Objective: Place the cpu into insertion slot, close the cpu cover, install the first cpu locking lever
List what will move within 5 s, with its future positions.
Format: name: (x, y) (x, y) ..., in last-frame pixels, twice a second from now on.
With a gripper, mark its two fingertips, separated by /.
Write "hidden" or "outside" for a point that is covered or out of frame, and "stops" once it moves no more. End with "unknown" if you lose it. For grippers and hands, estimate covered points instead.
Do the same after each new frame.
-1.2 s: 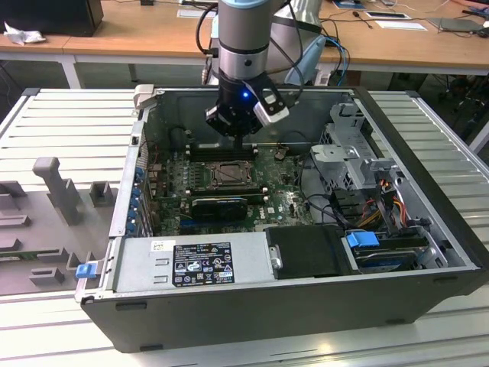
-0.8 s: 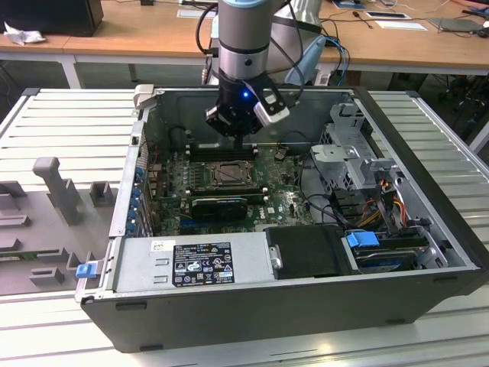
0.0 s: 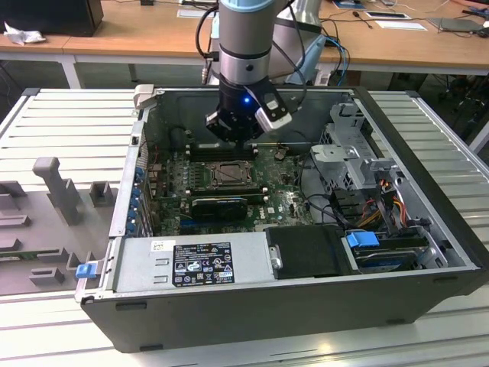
gripper: (239, 153)/(238, 153) (239, 157)/(239, 157) (239, 159)/(239, 159) (239, 160)/(239, 160) (239, 163)/(239, 163) (239, 165)/(239, 165) (237, 168)/(237, 168) (237, 172)/(237, 172) (238, 175)/(237, 175) stops

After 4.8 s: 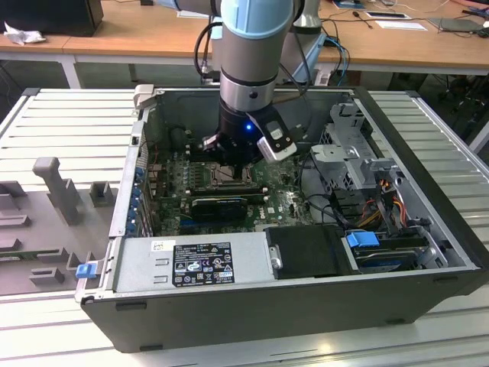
gripper: (237, 177)/(237, 177) (227, 178)/(227, 178) (224, 183)/(224, 183) (221, 183)/(220, 183) (219, 183)/(219, 183) (217, 184)/(217, 184) (213, 183)/(213, 183) (212, 185)/(212, 185) (211, 186)/(210, 186) (210, 186)/(209, 186) (209, 181)/(209, 181)

